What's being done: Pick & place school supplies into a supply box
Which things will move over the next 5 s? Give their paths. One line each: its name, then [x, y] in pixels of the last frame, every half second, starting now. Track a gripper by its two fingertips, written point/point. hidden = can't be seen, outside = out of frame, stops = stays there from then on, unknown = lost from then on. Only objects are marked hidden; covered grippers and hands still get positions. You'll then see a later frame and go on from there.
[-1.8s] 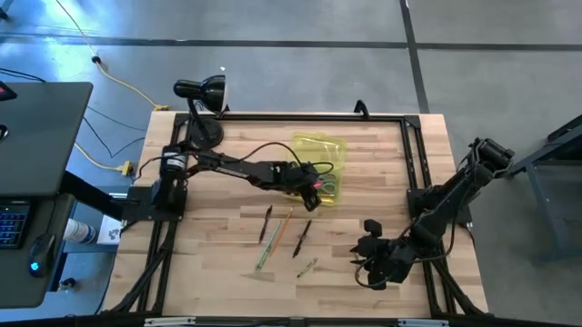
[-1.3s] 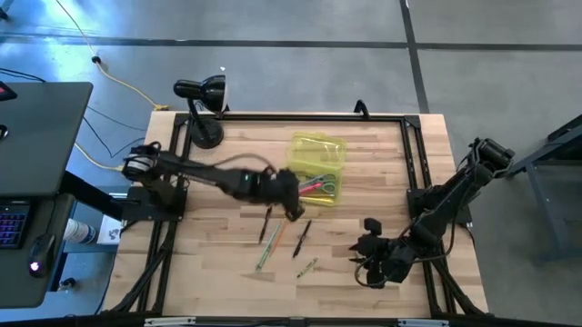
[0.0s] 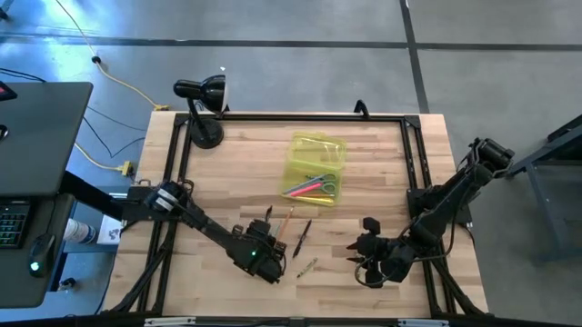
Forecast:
dark maroon pen: [266, 224] [268, 221] [270, 219] [272, 216] hidden hidden hidden hidden hidden [316, 191] [316, 191]
robot's left gripper: [260, 230]/[270, 234] [257, 237]/[267, 239] [259, 236]/[260, 236] [275, 220]/[276, 221] [314, 188]/[316, 189] [308, 187]/[309, 189] [305, 184]/[310, 190] [305, 189]/[310, 197] [299, 206]/[305, 215] [285, 252]/[292, 262] [282, 250]/[289, 259]

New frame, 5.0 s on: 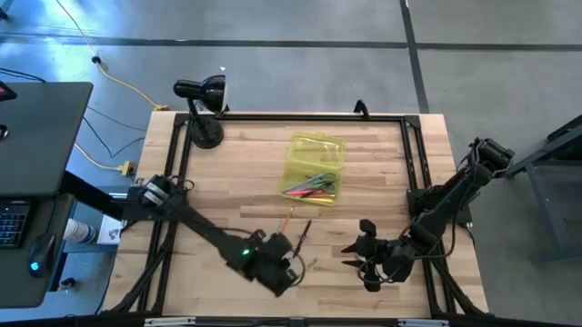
pale blue-green pen: [268, 246] hidden hidden hidden hidden hidden [251, 222] [251, 222] hidden hidden hidden
orange pencil: [283, 231] [279, 229] [274, 227] [265, 221] [265, 221] [268, 223] [279, 230] [288, 237] stops
short tan pencil: hidden hidden [254, 228] [232, 211] [222, 243] hidden [224, 251] [231, 255] stops
robot's left gripper: [282, 251]/[289, 259] [282, 240]/[290, 247] [280, 240]/[287, 247] [249, 212]/[258, 218] [210, 202]/[219, 202] [232, 210]/[240, 210] [251, 209]/[258, 213] [258, 223]/[264, 228] [268, 215]/[274, 220] stops
robot's right gripper: [342, 262]/[342, 254] [342, 263]/[342, 255] [342, 267]/[341, 258] [344, 266]/[345, 258] [341, 268]/[341, 260] [338, 266]/[338, 258] [339, 267]/[338, 259] [338, 266]/[338, 258] [359, 269]/[361, 262] [356, 256]/[360, 250] [355, 258]/[359, 253]

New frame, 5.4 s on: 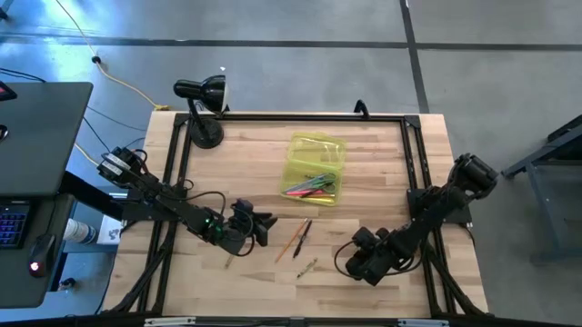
robot's right gripper: [354, 256]/[359, 252] [357, 255]/[358, 253] [344, 238]/[344, 238] [316, 193]/[316, 193] [314, 184]/[314, 183] [311, 190]/[312, 183] [315, 237]/[313, 230] [312, 271]/[310, 264] [307, 272]/[304, 265] [305, 272]/[302, 267] [298, 269]/[298, 269]

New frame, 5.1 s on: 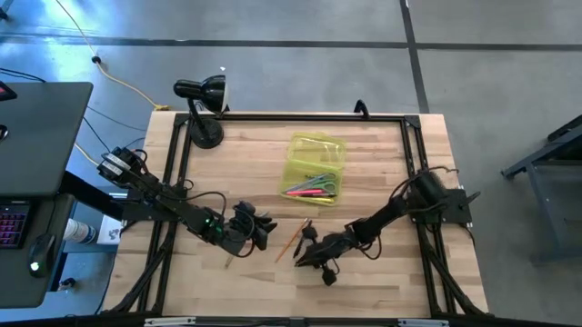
pale blue-green pen: [251, 222] [251, 222] [251, 222] [251, 222] [251, 222] [251, 222] [251, 222] [251, 222] [251, 222] [250, 222] [266, 216]
robot's left gripper: [272, 221]/[277, 226] [272, 221]/[277, 226] [272, 221]/[277, 226] [267, 218]/[273, 223] [264, 219]/[268, 227] [255, 216]/[259, 224] [252, 214]/[256, 222] [254, 215]/[258, 223] [252, 213]/[257, 221] [253, 215]/[253, 215] [273, 213]/[274, 214]
robot's right gripper: [297, 266]/[297, 265] [302, 195]/[302, 195] [315, 182]/[315, 181] [315, 182]/[316, 178] [314, 187]/[315, 183] stops

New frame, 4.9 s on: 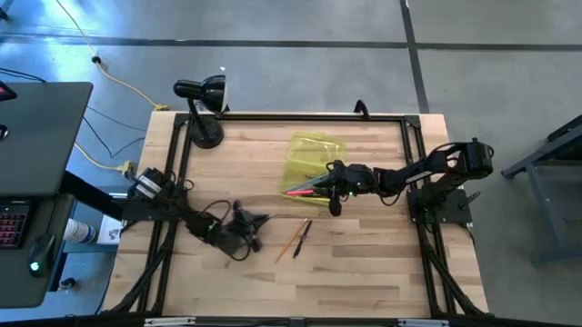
pale blue-green pen: [256, 223] [303, 187] hidden hidden hidden hidden hidden [305, 190] stops
robot's left gripper: [267, 216]/[268, 217] [308, 195]/[308, 196] [314, 182]/[314, 183] [323, 177]/[325, 182] [311, 185]/[312, 192] [259, 214]/[261, 218] [245, 249]/[250, 255] [231, 251]/[236, 256] [236, 248]/[241, 253] stops
robot's right gripper: [313, 191]/[314, 187] [318, 187]/[319, 184] [336, 173]/[339, 170] [335, 178]/[337, 175] [334, 184]/[336, 181] stops

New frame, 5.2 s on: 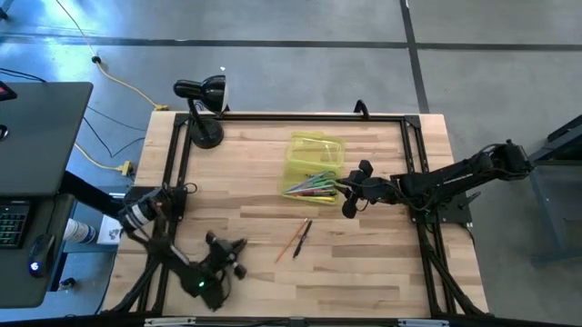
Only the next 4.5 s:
robot's left gripper: [244, 243]/[245, 244] [259, 204]/[260, 205] [305, 179]/[306, 180] [306, 178]/[307, 180] [304, 172]/[309, 178] [313, 164]/[316, 171] [303, 167]/[305, 174] [301, 181]/[302, 187] [297, 184]/[298, 190] [296, 184]/[298, 190]
robot's right gripper: [333, 186]/[335, 183] [332, 186]/[334, 182] [333, 186]/[335, 183] [334, 188]/[336, 185] [334, 190]/[335, 186] [328, 224]/[328, 220] [312, 243]/[310, 234] [304, 243]/[301, 236] [308, 245]/[305, 237] [320, 243]/[318, 236]

